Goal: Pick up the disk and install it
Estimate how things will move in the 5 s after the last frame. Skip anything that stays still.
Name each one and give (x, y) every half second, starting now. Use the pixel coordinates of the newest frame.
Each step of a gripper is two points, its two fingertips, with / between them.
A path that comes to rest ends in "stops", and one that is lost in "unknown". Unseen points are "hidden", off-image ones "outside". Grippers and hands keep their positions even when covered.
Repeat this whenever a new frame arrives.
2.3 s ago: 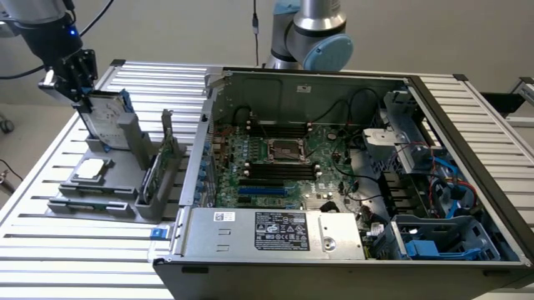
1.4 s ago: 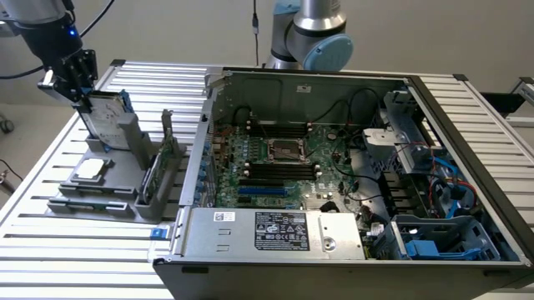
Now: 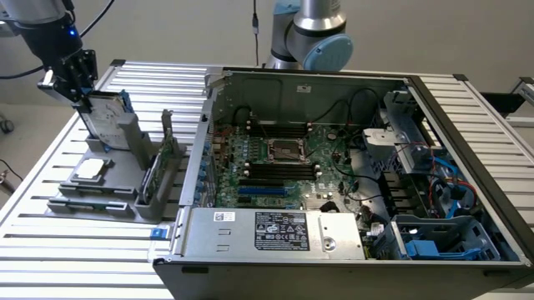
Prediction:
hard disk in blue caddy: (111, 122) (111, 122) (110, 122) (110, 122) (110, 122) (110, 122) (109, 120) (108, 118) (106, 115) (105, 111) (103, 106)
gripper: (95, 107)/(89, 114) (95, 107)/(89, 114) (95, 107)/(89, 114) (95, 107)/(89, 114) (95, 107)/(89, 114) (94, 107)/(89, 114) (94, 106)/(88, 113) (92, 104)/(87, 111) (91, 100)/(85, 107) (88, 96)/(82, 103) (86, 91)/(80, 98)

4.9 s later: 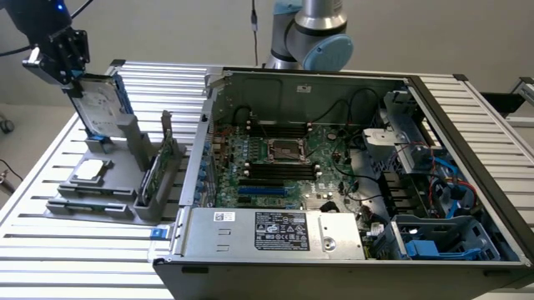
hard disk in blue caddy: (103, 107) (102, 102) (100, 97) (98, 92) (100, 83) (102, 74) (104, 65) (106, 58) (108, 52) (115, 52) (121, 54)
gripper: (87, 92)/(80, 99) (84, 88)/(78, 95) (82, 83)/(75, 90) (80, 77)/(73, 84) (79, 67)/(72, 74) (81, 57)/(74, 64) (86, 48)/(79, 54) (87, 39)/(80, 46) (91, 35)/(83, 41) (97, 35)/(89, 42) (103, 36)/(96, 43)

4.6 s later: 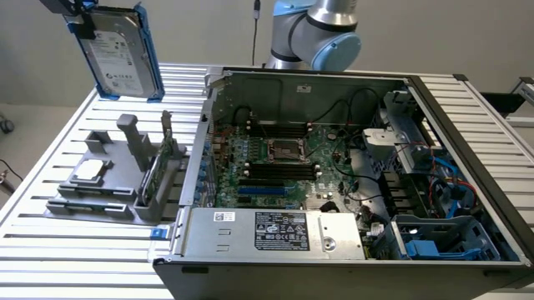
hard disk in blue caddy: (116, 52) (122, 54) (129, 55) (136, 55) (144, 55) (153, 55) (162, 56) (172, 57) (182, 58) (195, 61) (208, 64)
gripper: (98, 35)/(91, 42) (104, 36)/(97, 43) (110, 37)/(103, 45) (117, 37)/(111, 44) (125, 37)/(118, 44) (133, 36)/(127, 44) (142, 36)/(136, 45) (152, 37)/(146, 45) (162, 38)/(156, 47) (173, 40)/(168, 49) (186, 43)/(181, 52)

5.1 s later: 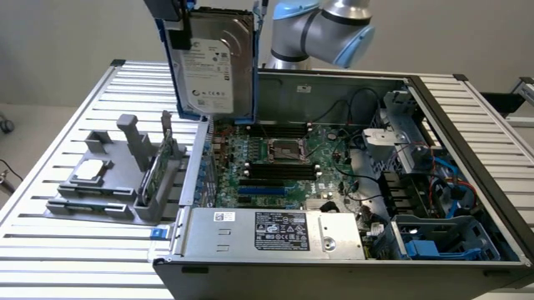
hard disk in blue caddy: (211, 64) (226, 69) (242, 75) (259, 81) (277, 87) (297, 94) (317, 101) (339, 109) (360, 115) (380, 123) (402, 131)
gripper: (188, 44)/(183, 53) (202, 49)/(198, 59) (217, 54)/(213, 64) (232, 59)/(229, 70) (248, 65)/(246, 76) (265, 71)/(264, 83) (284, 77)/(283, 90) (302, 84)/(303, 98) (322, 91)/(324, 106) (342, 99)/(345, 114) (364, 107)/(369, 124)

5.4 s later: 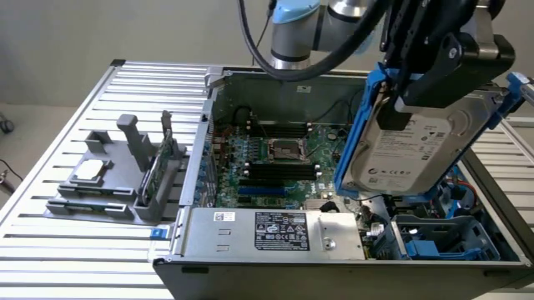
hard disk in blue caddy: (420, 137) (443, 146) (463, 154) (478, 161) (485, 167) (486, 172) (486, 178) (486, 182) stops
gripper: (382, 114)/(388, 131) (406, 124)/(413, 142) (432, 132)/(442, 151) (459, 139)/(471, 159) (470, 143)/(483, 164) (470, 149)/(482, 169) (471, 154)/(484, 174) (472, 159)/(485, 179) (474, 163)/(487, 183) stops

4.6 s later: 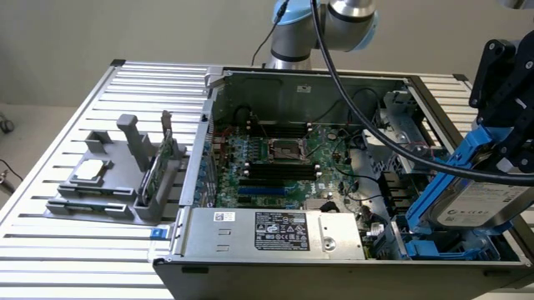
hard disk in blue caddy: (486, 185) (486, 185) (486, 185) (486, 185) (483, 186) (480, 186) (478, 187) (476, 188) stops
gripper: (474, 163)/(487, 183) (474, 163)/(487, 183) (474, 163)/(487, 183) (474, 164)/(486, 183) (471, 164)/(484, 183) (469, 164)/(481, 184) (466, 166)/(478, 185) (465, 167)/(476, 186) (465, 169)/(476, 189) stops

